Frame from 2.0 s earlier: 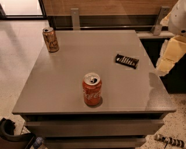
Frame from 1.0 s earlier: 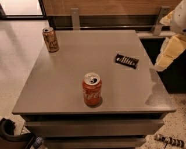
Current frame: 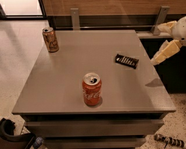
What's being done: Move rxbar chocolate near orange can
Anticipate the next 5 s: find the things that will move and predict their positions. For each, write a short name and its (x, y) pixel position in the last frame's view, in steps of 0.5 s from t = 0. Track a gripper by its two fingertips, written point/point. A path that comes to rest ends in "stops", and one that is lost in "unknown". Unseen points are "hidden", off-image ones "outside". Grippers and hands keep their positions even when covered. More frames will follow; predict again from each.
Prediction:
black rxbar chocolate bar: (127, 61) (127, 61) (127, 61) (127, 61) (127, 61) (127, 61) (127, 61) (127, 61) (126, 60) (125, 58) (124, 57)
robot gripper: (152, 63)/(158, 27) (148, 66)/(155, 32) (144, 65)/(151, 32) (137, 67)/(144, 36) (131, 69)/(138, 41) (129, 70)/(138, 44) (128, 70)/(137, 47) (127, 68)/(138, 50) (127, 64)/(137, 51) (129, 61)/(135, 52) (130, 59)/(133, 53)

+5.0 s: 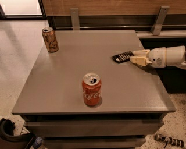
black rxbar chocolate bar: (124, 57) (122, 57) (122, 57) (124, 55) (119, 50) (110, 43) (102, 36) (90, 42) (78, 47) (78, 50) (78, 53)
robot gripper: (130, 59)/(133, 53) (130, 59)/(132, 53) (130, 54)/(131, 49) (130, 46)/(130, 43) (124, 38)/(124, 35) (116, 30)/(115, 27) (107, 22)/(106, 19) (92, 27)/(92, 25) (78, 33)/(77, 30) (73, 33)/(72, 30) (68, 33)/(67, 31)

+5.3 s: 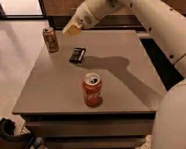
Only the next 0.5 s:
robot gripper: (64, 34)/(63, 31) (62, 39)/(64, 30)

